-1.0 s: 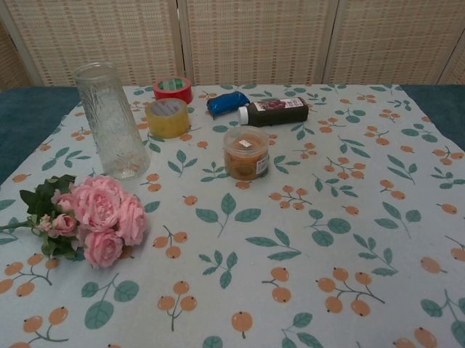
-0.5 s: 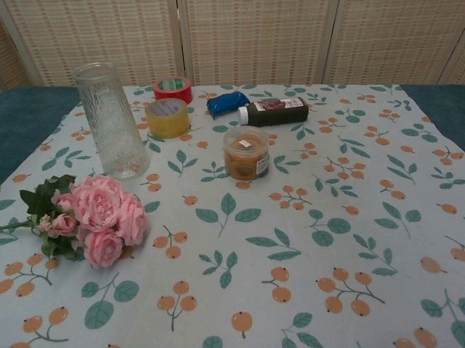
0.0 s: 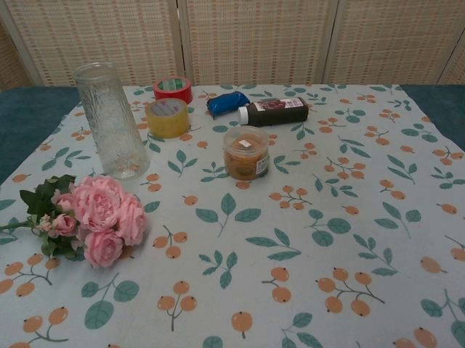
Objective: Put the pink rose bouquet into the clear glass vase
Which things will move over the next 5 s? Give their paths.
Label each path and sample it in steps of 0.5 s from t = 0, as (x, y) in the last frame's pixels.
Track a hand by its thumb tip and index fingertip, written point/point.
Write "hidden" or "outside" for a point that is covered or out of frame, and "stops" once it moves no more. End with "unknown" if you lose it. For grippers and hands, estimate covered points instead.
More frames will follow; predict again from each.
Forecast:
pink rose bouquet: (81, 220) (82, 220) (82, 221) (83, 221) (76, 218) (62, 208) (49, 131) (28, 45) hidden (28, 7) (47, 8)
five-fingered robot hand: outside (11, 238)/(67, 168) (61, 240)/(113, 179) (81, 240)/(126, 189) (75, 234)/(115, 178) (57, 220)/(91, 175) (48, 170)/(80, 126) outside outside outside outside

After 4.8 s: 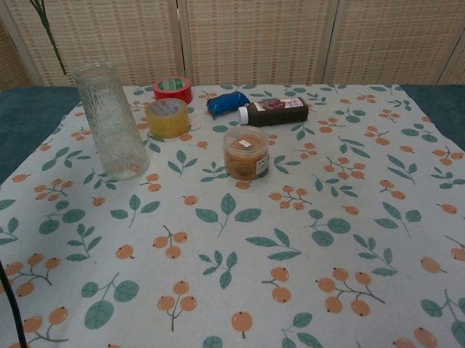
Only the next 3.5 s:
pink rose bouquet: (38, 9) (60, 6) (80, 6) (78, 9) (80, 25) (88, 38) (97, 44) (97, 44)
five-fingered robot hand: outside outside outside outside outside (70, 3)/(55, 12) (61, 17)/(41, 24) (44, 35)/(20, 36)

